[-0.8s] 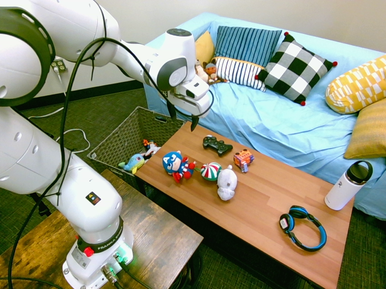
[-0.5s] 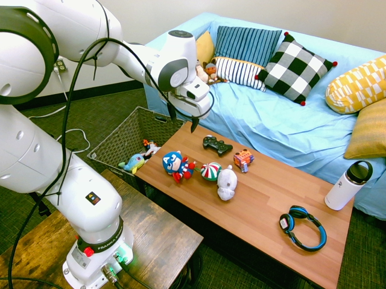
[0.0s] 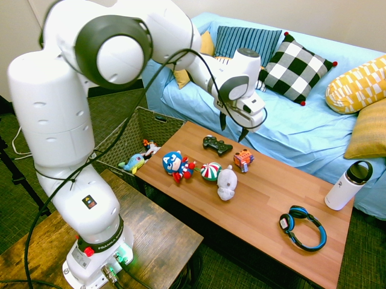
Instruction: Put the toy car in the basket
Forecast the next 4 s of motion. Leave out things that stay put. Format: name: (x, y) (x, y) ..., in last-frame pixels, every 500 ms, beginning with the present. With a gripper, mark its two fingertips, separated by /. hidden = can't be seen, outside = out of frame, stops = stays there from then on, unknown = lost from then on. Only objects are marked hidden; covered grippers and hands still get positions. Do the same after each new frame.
orange toy car: (244, 160) (243, 160) (243, 160) (243, 159) (234, 143) (226, 127) (198, 133) (169, 140) (144, 146)
gripper: (236, 137)/(221, 127) (248, 153)/(236, 143) (250, 160)/(238, 150) (251, 163)/(239, 153) (249, 160)/(240, 153) (233, 128)/(225, 123) (149, 113)/(141, 111) (135, 113)/(128, 112) (144, 108)/(135, 106)

